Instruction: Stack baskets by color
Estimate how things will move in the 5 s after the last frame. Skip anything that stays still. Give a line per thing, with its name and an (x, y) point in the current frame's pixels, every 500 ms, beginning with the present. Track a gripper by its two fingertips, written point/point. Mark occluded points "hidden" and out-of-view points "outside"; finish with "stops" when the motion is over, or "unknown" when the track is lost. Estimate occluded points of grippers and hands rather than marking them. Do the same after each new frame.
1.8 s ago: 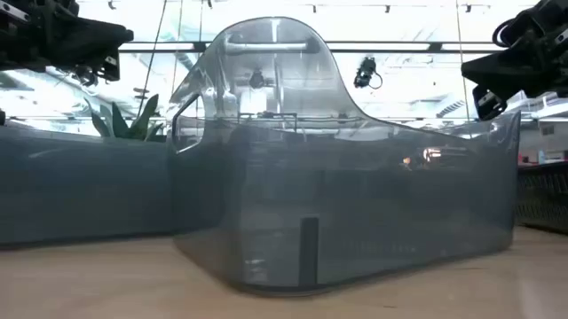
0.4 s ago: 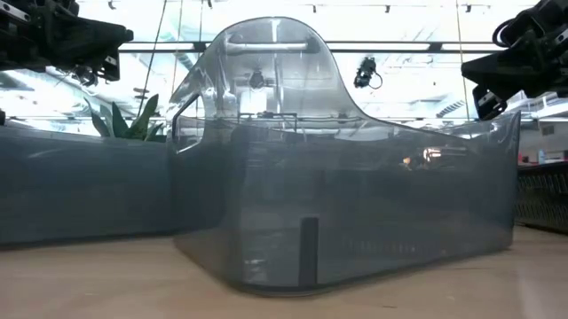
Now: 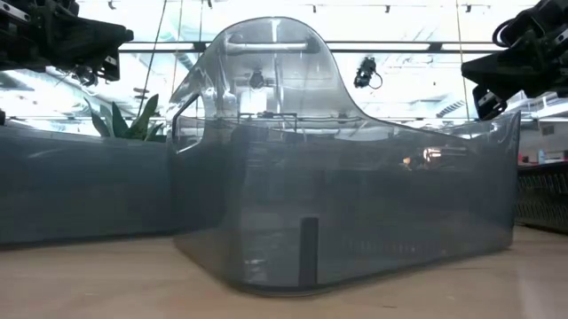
clear plastic bin: (413, 182) (413, 182) (413, 182) (413, 182) (413, 182) (413, 182) (413, 182) (413, 182) (413, 182) (422, 166) (396, 146)
robot's right gripper: (459, 72)/(457, 73) (459, 72)/(457, 73) (454, 51)/(452, 53) (440, 39)/(440, 40) (422, 100)/(422, 101) (424, 120)/(424, 122) (444, 143)/(435, 141) (445, 168)/(433, 165) (441, 175)/(440, 175) (454, 156)/(454, 156) (418, 103)/(418, 103)

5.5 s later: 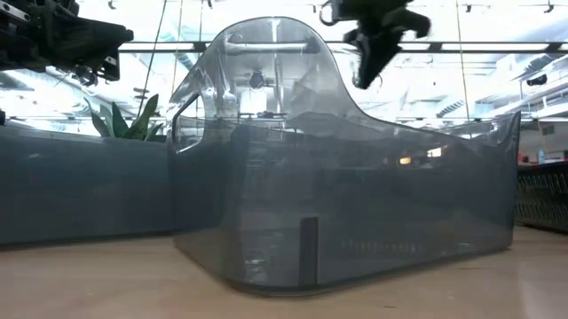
clear plastic bin: (346, 124) (333, 111) (348, 123) (361, 140) (365, 160) (366, 165) stops
robot's right gripper: (363, 88)/(363, 88) (344, 104)/(344, 104) (358, 114)/(358, 114) (371, 126)/(370, 126) (366, 123)/(359, 124) (320, 77)/(315, 83) (257, 82)/(256, 87) (224, 99)/(224, 103) (240, 169)/(238, 166) (247, 179)/(246, 178) (258, 134)/(258, 134)

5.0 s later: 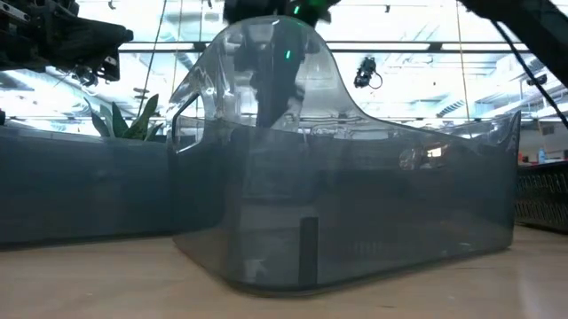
clear plastic bin: (366, 168) (366, 168) (366, 168) (366, 168) (368, 168) (375, 168) (375, 168) (375, 168) (375, 168) (375, 168) (340, 168)
clear plastic bin: (271, 177) (306, 155) (341, 133) (366, 119) (374, 117) (378, 125) (382, 144) (382, 146) (382, 147) (382, 147) (342, 153)
robot's right gripper: (258, 134)/(258, 134) (307, 71)/(307, 71) (363, 98)/(363, 98) (385, 117)/(385, 117) (395, 107)/(395, 108) (393, 108)/(391, 108) (404, 113)/(395, 117) (440, 97)/(429, 105) (459, 108)/(450, 114) (460, 130)/(453, 131) (395, 131)/(391, 134)

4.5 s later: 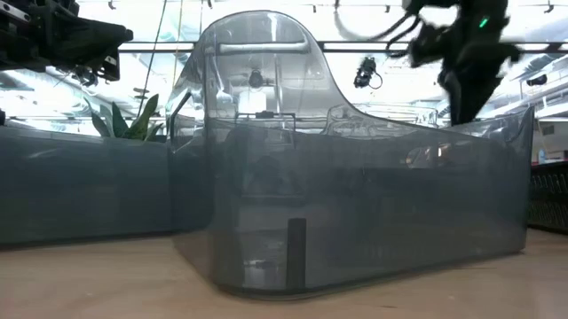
clear plastic bin: (375, 168) (340, 168) (327, 168) stops
clear plastic bin: (382, 147) (342, 153) (327, 156) stops
small black slotted basket: hidden hidden hidden hidden hidden (437, 131) (474, 113) (493, 107) (482, 127) (420, 156) (429, 188)
robot's right gripper: (460, 130)/(453, 131) (395, 131)/(391, 134) (410, 165)/(403, 166) (407, 183)/(400, 183) (417, 186)/(417, 186) (421, 113)/(420, 113) (449, 96)/(448, 96) (448, 75)/(447, 75) (458, 92)/(457, 92) (397, 127)/(396, 127) (396, 161)/(389, 161)

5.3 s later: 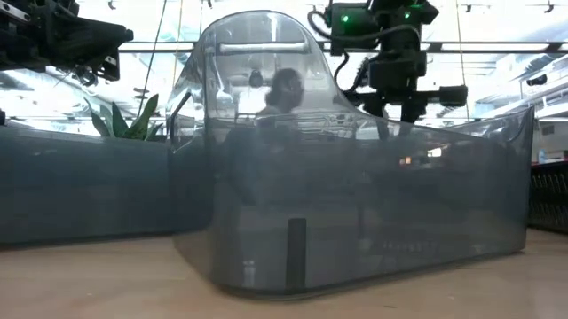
small black slotted basket: (429, 197) (429, 197) (429, 197) hidden hidden hidden hidden hidden (493, 136) (435, 99) (406, 119)
robot's right gripper: (397, 155)/(386, 154) (455, 132)/(445, 134) (513, 161)/(499, 163) (504, 173)/(486, 173) (536, 197)/(513, 194) (526, 194)/(506, 192) (502, 202)/(485, 198) (495, 187)/(495, 187) (442, 123)/(442, 123) (416, 102)/(416, 102) (399, 120)/(399, 120)

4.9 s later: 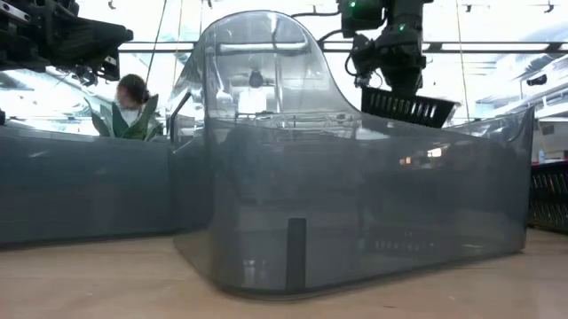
small black slotted basket: (408, 113) (406, 138) (417, 157) (422, 175) (422, 195) hidden hidden hidden hidden hidden hidden
robot's right gripper: (402, 115)/(402, 115) (396, 130)/(396, 130) (408, 144)/(408, 144) (414, 153)/(414, 154) (420, 173)/(419, 173) (408, 172)/(407, 169) (440, 144)/(439, 147) (504, 160)/(496, 163) (535, 169)/(517, 175) (560, 202)/(547, 203) (559, 203)/(559, 203)

